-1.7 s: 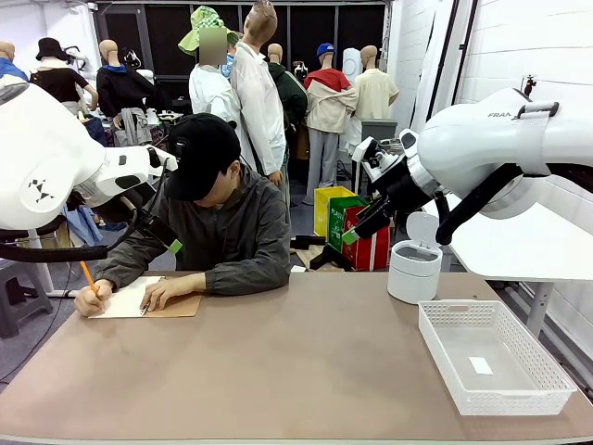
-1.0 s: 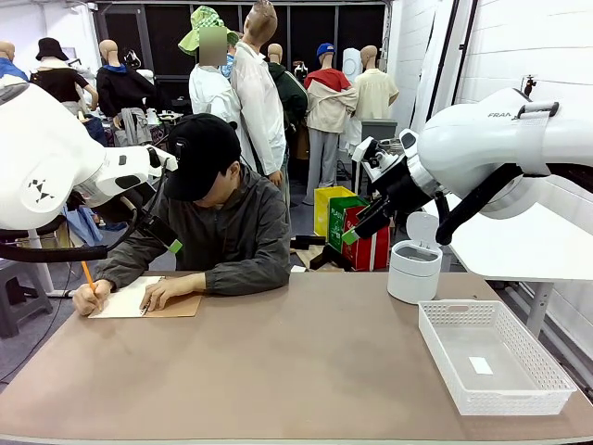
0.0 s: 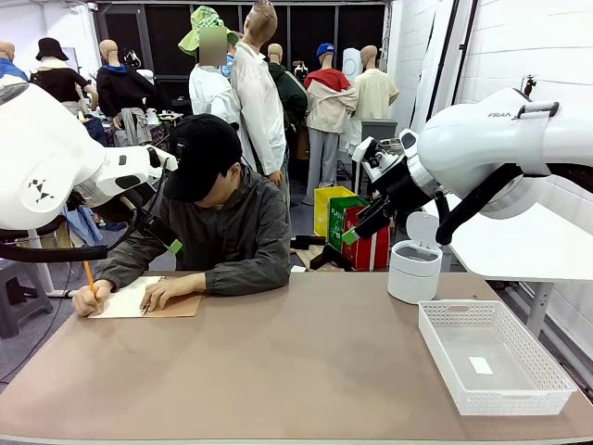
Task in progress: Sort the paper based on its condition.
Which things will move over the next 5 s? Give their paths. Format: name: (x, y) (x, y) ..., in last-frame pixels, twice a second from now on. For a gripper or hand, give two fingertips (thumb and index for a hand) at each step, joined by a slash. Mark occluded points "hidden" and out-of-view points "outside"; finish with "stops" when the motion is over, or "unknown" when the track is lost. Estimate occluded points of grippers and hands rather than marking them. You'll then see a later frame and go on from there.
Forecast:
orange pencil: (91, 281) (87, 284) (105, 282) (128, 280) (151, 277) (175, 289) (198, 300) (217, 310) stops
hand on the left: (98, 298)/(97, 306) (95, 299)/(95, 307) (109, 293)/(108, 301) (127, 285)/(125, 292) (145, 277)/(142, 284) (142, 285)/(138, 293) (139, 292)/(134, 302) (137, 298)/(132, 309) (139, 298)/(133, 309) stops
hand on the right: (150, 290)/(142, 307) (150, 290)/(142, 307) (153, 285)/(147, 300) (157, 279)/(153, 291) (160, 273)/(159, 283) (180, 280)/(176, 289) (199, 287)/(192, 295) (211, 292)/(200, 301) (189, 292)/(179, 305) (167, 291)/(157, 309) (163, 291)/(152, 310)

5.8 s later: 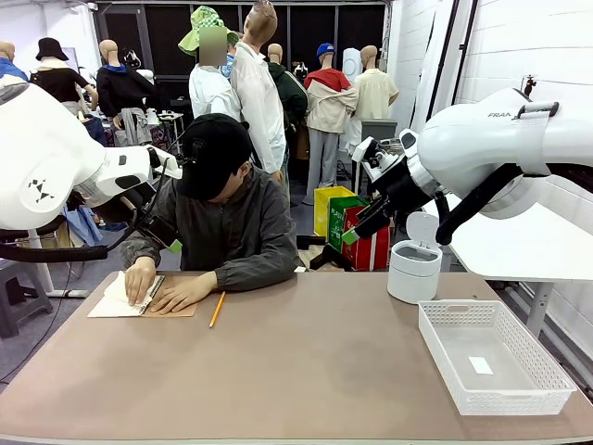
white sheet of paper: (129, 291) (133, 286) (144, 277) (155, 263) (164, 257) (165, 254) (166, 252) (166, 255) (169, 266) (178, 261) (180, 261)
hand on the left: (145, 291)/(138, 302) (147, 290)/(139, 302) (164, 276)/(158, 287) (183, 254)/(178, 265) (187, 239)/(190, 249) (163, 240)/(165, 248) (151, 243)/(151, 249) (157, 246)/(157, 253) (183, 248)/(178, 261) (174, 258)/(177, 268) (176, 257)/(180, 269)
hand on the right: (163, 291)/(151, 310) (163, 291)/(151, 310) (163, 292)/(152, 310) (163, 292)/(153, 310) (163, 292)/(153, 310) (163, 292)/(153, 310) (163, 289)/(154, 307) (173, 276)/(162, 292) (183, 254)/(174, 270) (179, 252)/(176, 261) (179, 245)/(175, 258)

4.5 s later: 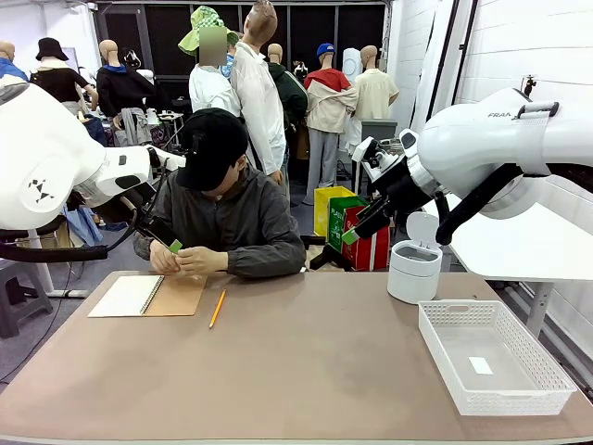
white sheet of paper: (178, 261) (180, 261) (181, 261) (176, 256) (173, 251) (174, 249) (173, 249) (171, 249) (170, 250) (170, 250) (184, 253)
hand on the left: (174, 258)/(177, 268) (176, 257)/(180, 269) (177, 256)/(182, 269) (172, 252)/(176, 264) (167, 246)/(175, 260) (175, 249)/(187, 259) (171, 248)/(174, 257) (167, 246)/(162, 255) (163, 246)/(155, 253) (163, 246)/(159, 253) (171, 240)/(164, 251)
hand on the right: (179, 252)/(176, 261) (179, 245)/(175, 258) (180, 240)/(173, 257) (179, 237)/(169, 256) (179, 232)/(171, 250) (177, 233)/(174, 247) (177, 236)/(173, 249) (177, 239)/(173, 251) (177, 245)/(168, 254) (179, 245)/(164, 255) (187, 247)/(176, 255)

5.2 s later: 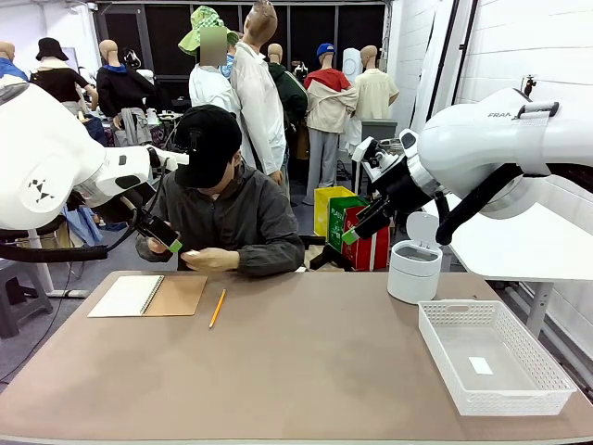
white sheet of paper: (193, 256) (251, 355) (237, 365) stops
orange pencil: (218, 309) (218, 309) (216, 309) (199, 285) (179, 263) (140, 246) (118, 282) (116, 284) (118, 285) (119, 285) (112, 284)
hand on the left: (175, 235)/(164, 249) (156, 260)/(149, 269) (156, 261)/(150, 272) (160, 255)/(157, 270) (160, 250)/(159, 267) (142, 254)/(138, 262) (129, 294)/(132, 299) stops
hand on the right: (192, 252)/(182, 256) (237, 294)/(255, 303) (212, 304)/(221, 307) (199, 278)/(202, 286) (184, 260)/(181, 271) (164, 270)/(158, 281) (153, 286)/(142, 300) stops
robot's right gripper: (359, 221)/(345, 240) (359, 221)/(345, 240) (359, 221)/(345, 240) (356, 224)/(342, 242) (322, 246)/(306, 265) (313, 259)/(297, 279) (313, 258)/(296, 278) (294, 285)/(277, 307) (263, 309)/(246, 332) (249, 328)/(233, 353) (247, 342)/(233, 368)

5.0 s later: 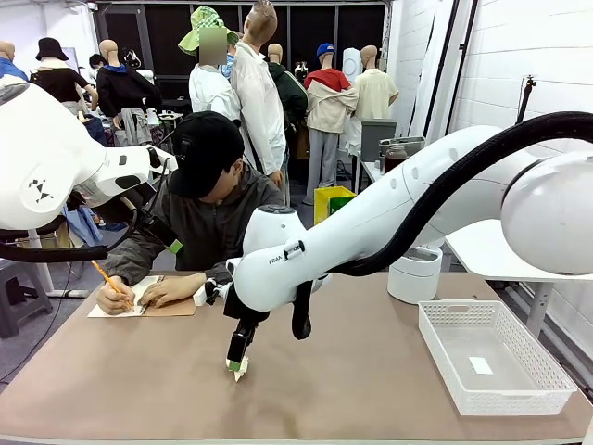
white sheet of paper: (237, 365) (237, 365) (237, 365) (237, 365) (236, 363) (253, 339) (299, 284) (335, 256) (366, 245) (385, 239) (405, 233)
robot's right gripper: (247, 342)/(233, 368) (244, 350)/(232, 376) (244, 352)/(233, 378) (244, 356)/(233, 381) (241, 361)/(234, 377) (239, 365)/(236, 370) (280, 306)/(277, 310) (363, 252)/(359, 255) (370, 250)/(365, 253) (385, 239)/(379, 242) (403, 235)/(397, 236)

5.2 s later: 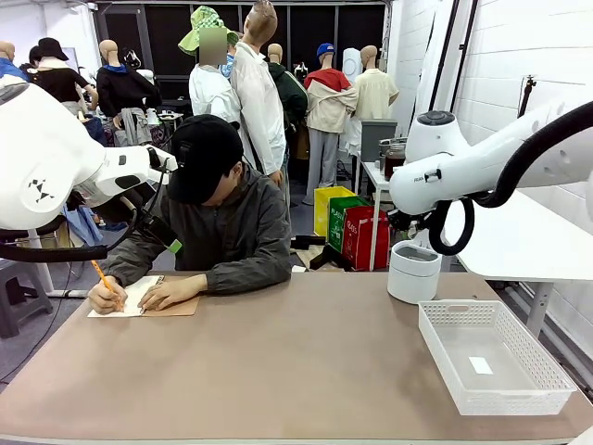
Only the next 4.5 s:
white sheet of paper: (412, 231) (417, 237) (417, 238) (418, 242) (417, 245) (415, 247) hidden hidden hidden hidden
robot's right gripper: (411, 237)/(404, 238) (417, 244)/(411, 244) (417, 244)/(411, 243) (419, 249)/(412, 248) (419, 253)/(413, 253) (418, 254)/(412, 254) (425, 252)/(403, 250) (430, 243)/(399, 240) stops

